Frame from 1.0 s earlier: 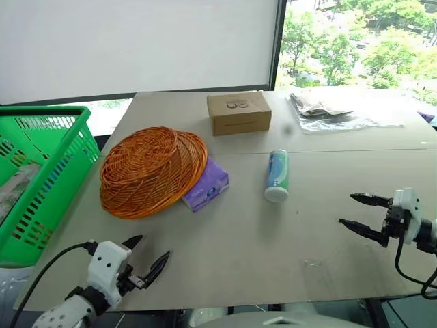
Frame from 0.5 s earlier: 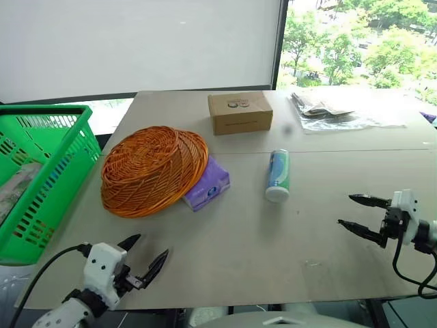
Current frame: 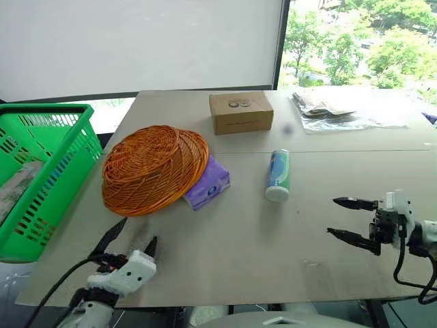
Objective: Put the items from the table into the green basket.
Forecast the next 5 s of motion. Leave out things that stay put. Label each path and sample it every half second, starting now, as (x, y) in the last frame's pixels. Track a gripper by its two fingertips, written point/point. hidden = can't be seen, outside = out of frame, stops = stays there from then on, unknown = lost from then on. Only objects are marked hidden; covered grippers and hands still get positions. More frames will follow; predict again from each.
orange wicker basket: (154, 172) (158, 168) (121, 90) (94, 24) (168, 97) (177, 111) (175, 113) (174, 114) (166, 111) (175, 107) (186, 105)
purple tissue pack: (201, 182) (204, 181) (205, 181) (206, 180) (209, 184) (213, 191) (210, 193) (200, 186) (125, 151) (2, 146) (10, 196)
blue-green cylindrical can: (278, 176) (281, 176) (282, 177) (284, 178) (283, 178) (281, 178) (279, 178) (278, 177) (274, 176) (283, 178) (290, 181)
left gripper: (127, 217)/(156, 236) (126, 198)/(146, 207) (102, 123)/(116, 128) (85, 56)/(96, 60) (149, 116)/(174, 130) (171, 169)/(196, 181) (180, 186)/(202, 187) (188, 192)/(198, 192) (146, 164)/(156, 165) outside outside
right gripper: (333, 200)/(327, 230) (296, 190)/(295, 228) (290, 182)/(288, 219) (284, 174)/(281, 211) (290, 169)/(283, 204) (300, 173)/(293, 205) (307, 178)/(300, 211) (313, 177)/(307, 211) (302, 155)/(295, 189) (282, 129)/(273, 163) (286, 134)/(277, 169)

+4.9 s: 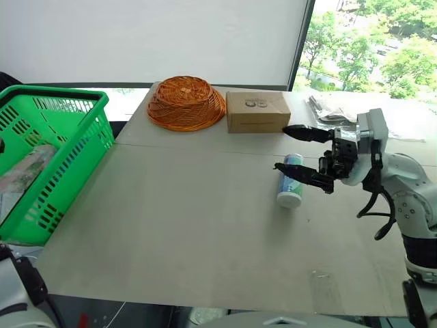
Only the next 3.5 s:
orange wicker basket: (186, 105) (184, 106) (160, 116) (147, 122) (145, 119) (142, 116) (177, 106) (195, 103)
purple tissue pack: (10, 197) (12, 195) hidden hidden hidden hidden (10, 193) (17, 189)
blue-green cylindrical can: (291, 181) (289, 180) (270, 176) (265, 176) (228, 155) (191, 133) (32, 121) (30, 156)
left gripper: outside (197, 134)/(223, 143) (254, 162)/(278, 169) (257, 178)/(277, 186) (217, 160)/(235, 165) (178, 141)/(192, 144) (29, 135)/(36, 137) (11, 117)/(26, 109)
right gripper: (282, 129)/(274, 165) (302, 151)/(289, 182) (333, 170)/(314, 198) (338, 170)/(318, 197) (321, 163)/(302, 191) (304, 155)/(287, 184) (266, 124)/(255, 159) (258, 127)/(250, 162)

